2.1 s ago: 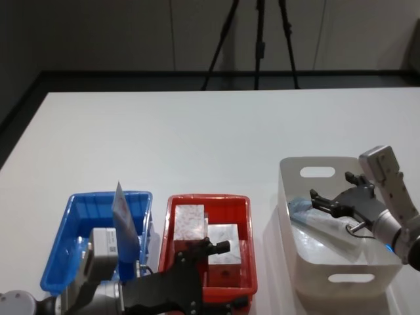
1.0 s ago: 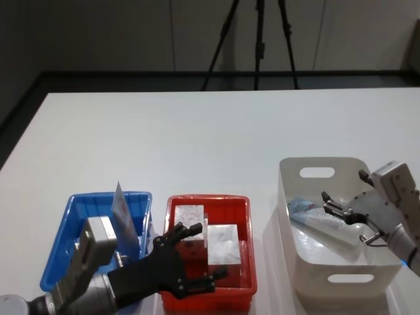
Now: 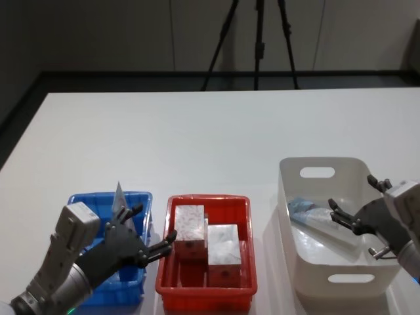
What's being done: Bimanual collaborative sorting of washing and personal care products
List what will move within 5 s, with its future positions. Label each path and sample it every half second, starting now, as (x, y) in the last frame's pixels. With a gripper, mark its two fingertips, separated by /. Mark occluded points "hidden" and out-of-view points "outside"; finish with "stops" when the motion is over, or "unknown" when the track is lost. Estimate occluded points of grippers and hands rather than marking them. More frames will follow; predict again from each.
left gripper: (141, 207)/(175, 233) (105, 198)/(144, 223) (79, 193)/(121, 214) (72, 192)/(114, 211) stops
right gripper: (331, 200)/(369, 177) (331, 200)/(369, 177) (331, 200)/(369, 177) (331, 200)/(369, 177) (327, 205)/(365, 180) (320, 212)/(357, 185) (314, 220)/(348, 190) (301, 226)/(334, 196) (284, 232)/(316, 202) (270, 235)/(301, 207) (258, 235)/(290, 209)

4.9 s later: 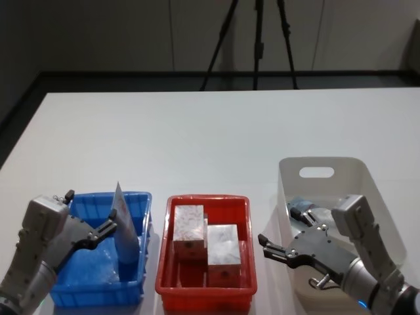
right gripper: (260, 236)/(292, 210) (250, 232)/(282, 208) (241, 230)/(276, 210) (234, 231)/(270, 213) (228, 232)/(264, 217) (223, 232)/(259, 218) (218, 233)/(254, 219) (213, 235)/(250, 222) (211, 238)/(247, 226) (209, 240)/(245, 229) (207, 242)/(243, 232)

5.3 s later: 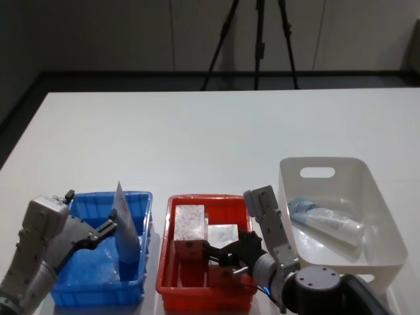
white marbled soap box: (224, 249) (224, 249) (222, 249) (221, 249) (221, 249) (221, 249) (219, 249) (218, 249) (220, 250) (222, 248) (221, 240)
right gripper: (205, 243)/(241, 234) (204, 245)/(240, 235) (203, 247)/(238, 234) (201, 248)/(237, 234) (202, 247)/(238, 235) (202, 246)/(237, 235) (201, 246)/(235, 235) (200, 246)/(233, 236) (202, 247)/(234, 239) (205, 246)/(236, 237) (204, 238)/(235, 227)

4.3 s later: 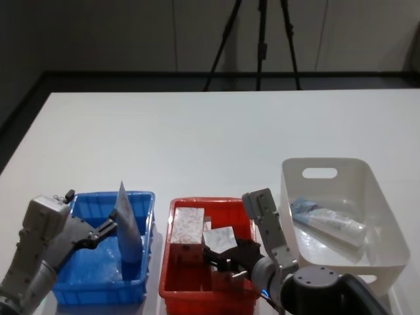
white marbled soap box: (222, 251) (221, 243) (220, 235) (219, 227) (224, 215) (238, 203) (263, 196) (293, 193) (313, 192) (327, 191) (323, 186)
right gripper: (205, 249)/(237, 241) (204, 241)/(235, 231) (203, 234)/(234, 222) (201, 226)/(232, 212) (207, 214)/(237, 198) (220, 202)/(252, 185) (246, 194)/(279, 179) (274, 190)/(309, 177) (295, 187)/(331, 177) (308, 184)/(345, 176) (305, 179)/(341, 172)

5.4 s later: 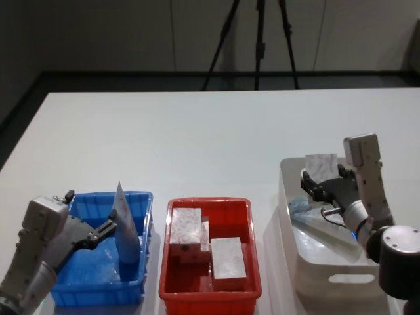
white marbled soap box: (323, 180) (320, 180) (319, 186) (318, 190) (318, 194) (319, 198) (320, 201) (308, 211) (301, 218) stops
right gripper: (305, 174)/(340, 167) (303, 175)/(337, 167) (303, 180)/(335, 174) (301, 184)/(334, 179) (301, 187)/(334, 183) (302, 190)/(335, 188) (303, 193)/(336, 191) (301, 194)/(336, 192) (300, 192)/(338, 190) (303, 184)/(341, 180) (302, 174)/(341, 168)

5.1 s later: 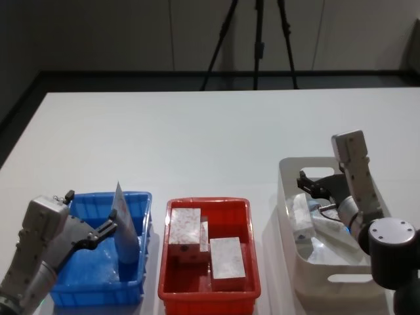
right gripper: (302, 173)/(341, 165) (298, 173)/(338, 164) (299, 173)/(339, 164) (307, 174)/(348, 161) (317, 179)/(357, 162) (324, 189)/(364, 168) (330, 200)/(369, 177) stops

